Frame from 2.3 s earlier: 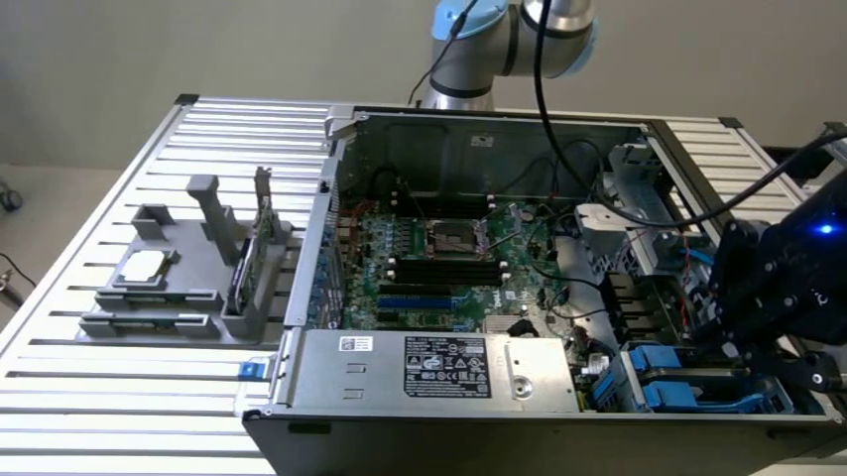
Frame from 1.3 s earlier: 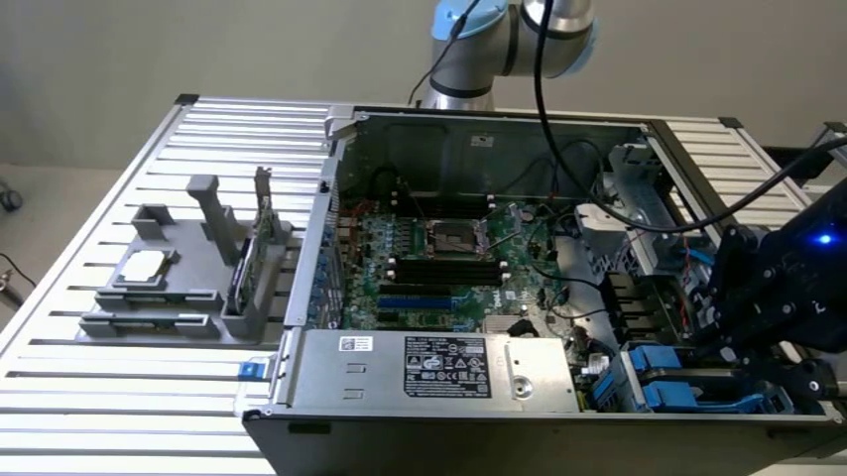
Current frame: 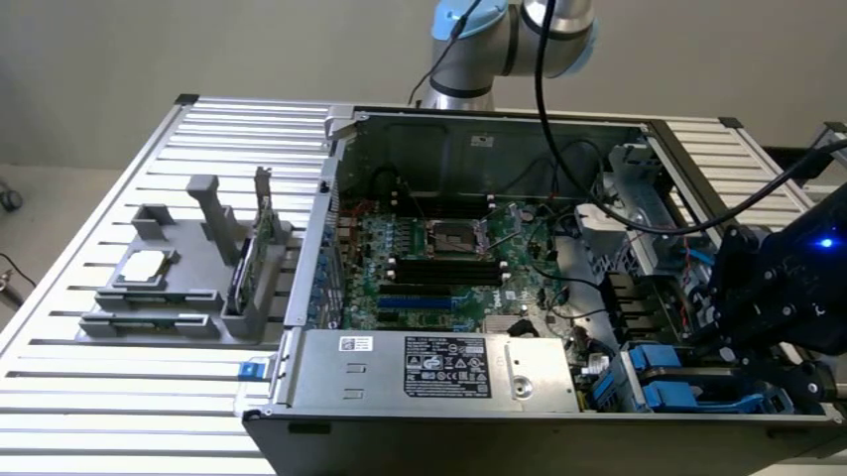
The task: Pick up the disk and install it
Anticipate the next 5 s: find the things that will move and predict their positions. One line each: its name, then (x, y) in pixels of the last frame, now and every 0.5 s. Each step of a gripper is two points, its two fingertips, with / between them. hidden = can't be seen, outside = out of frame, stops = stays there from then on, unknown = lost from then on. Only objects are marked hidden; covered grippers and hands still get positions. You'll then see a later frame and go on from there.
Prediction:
gripper: (704, 356)/(701, 349) (707, 361)/(700, 344) (712, 361)/(705, 343) (717, 360)/(710, 342) (717, 358)/(710, 340) (708, 356)/(701, 338) (697, 354)/(690, 335) (687, 352)/(680, 333) (677, 349)/(671, 331) (665, 337)/(664, 337) (664, 337)/(664, 337)

